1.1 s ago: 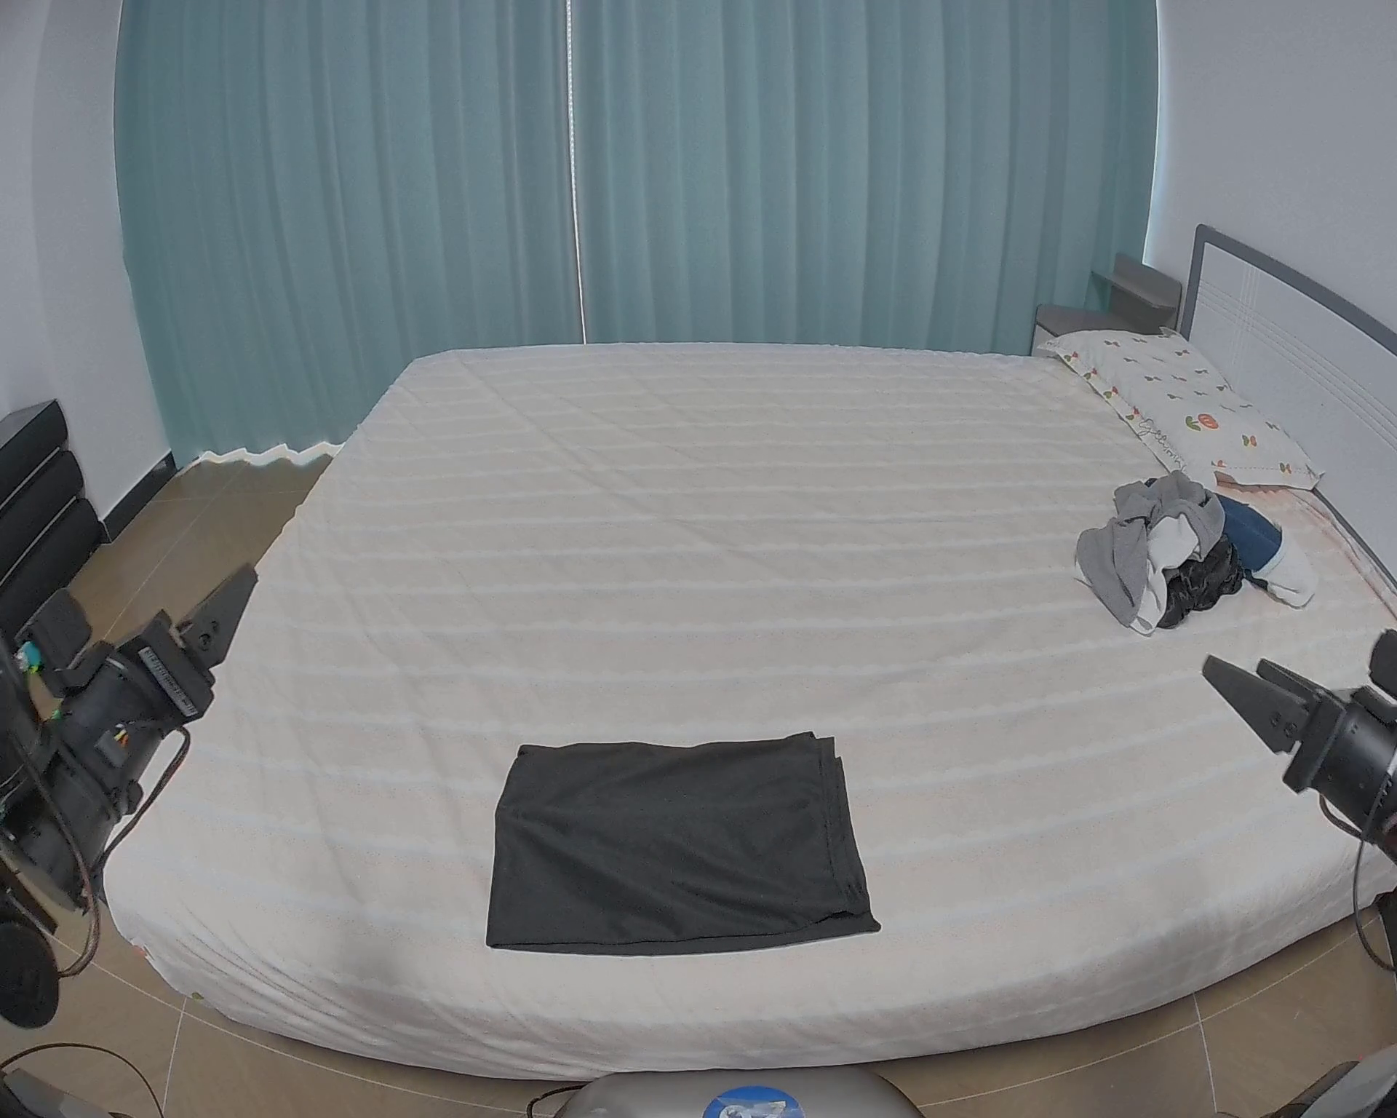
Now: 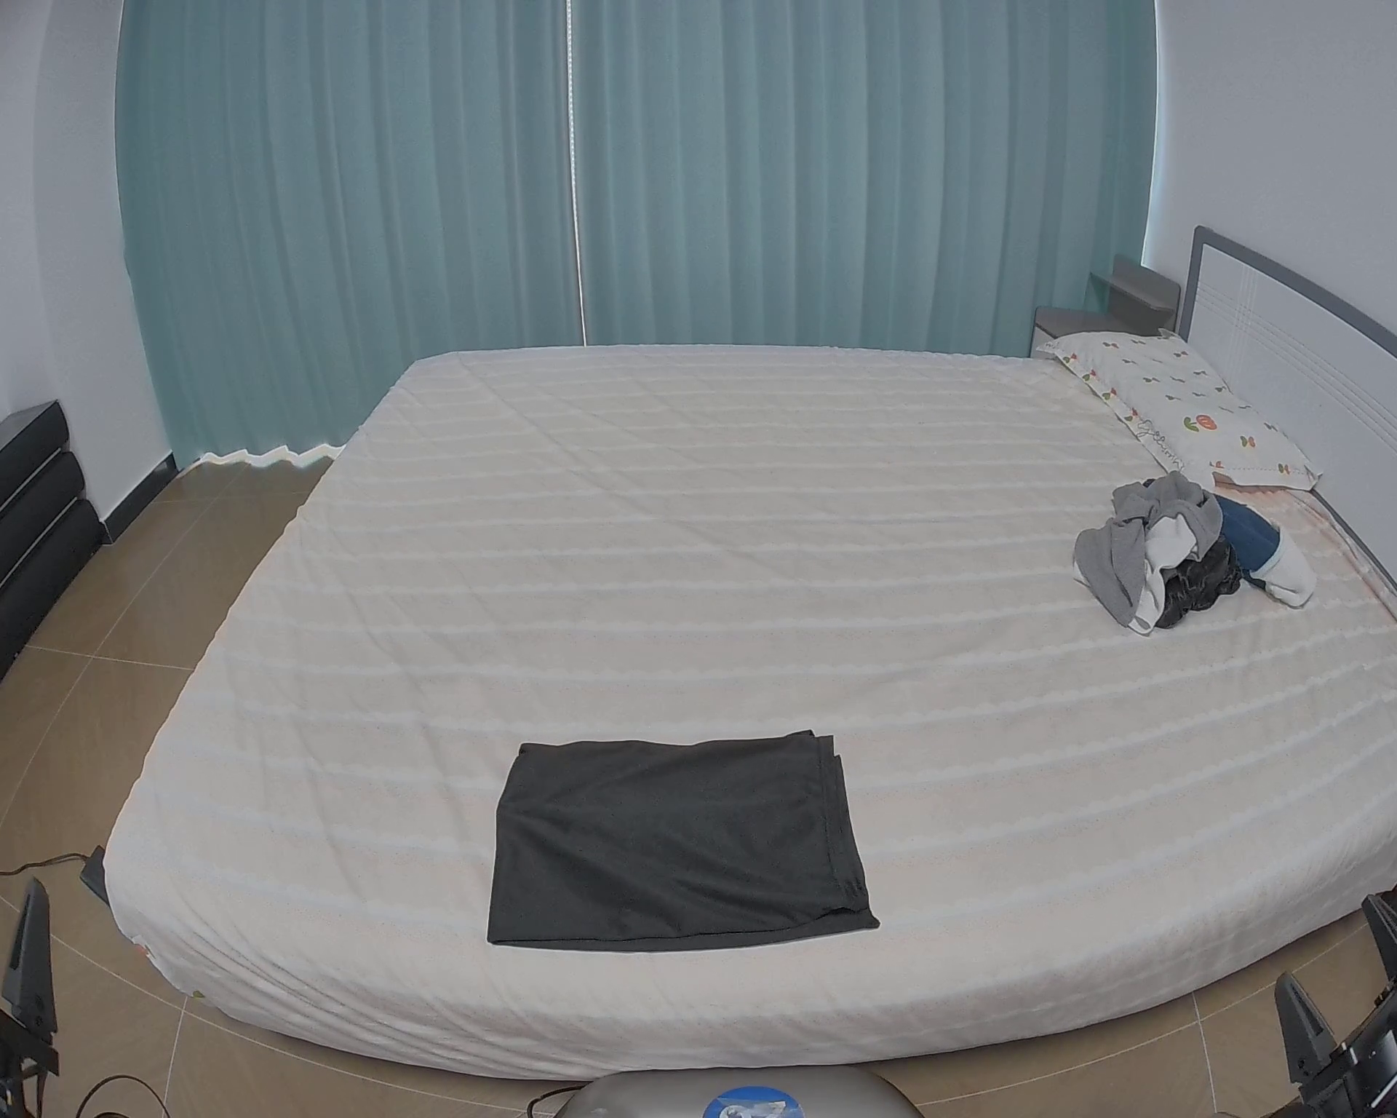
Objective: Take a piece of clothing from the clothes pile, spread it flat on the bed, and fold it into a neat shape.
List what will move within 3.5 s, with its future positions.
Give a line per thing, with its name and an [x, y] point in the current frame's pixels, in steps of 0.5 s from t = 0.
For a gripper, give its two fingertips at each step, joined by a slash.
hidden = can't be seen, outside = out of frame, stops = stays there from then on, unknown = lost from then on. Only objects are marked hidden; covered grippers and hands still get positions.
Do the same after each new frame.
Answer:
robot's left gripper: outside/[39, 886] [35, 905]/[134, 958] [62, 929]/[160, 980] stops
robot's right gripper: [1295, 961]/[1374, 891] [1302, 954]/[1380, 882] [1298, 956]/[1373, 894] [1317, 936]/[1393, 877] [1315, 937]/[1386, 884] stops

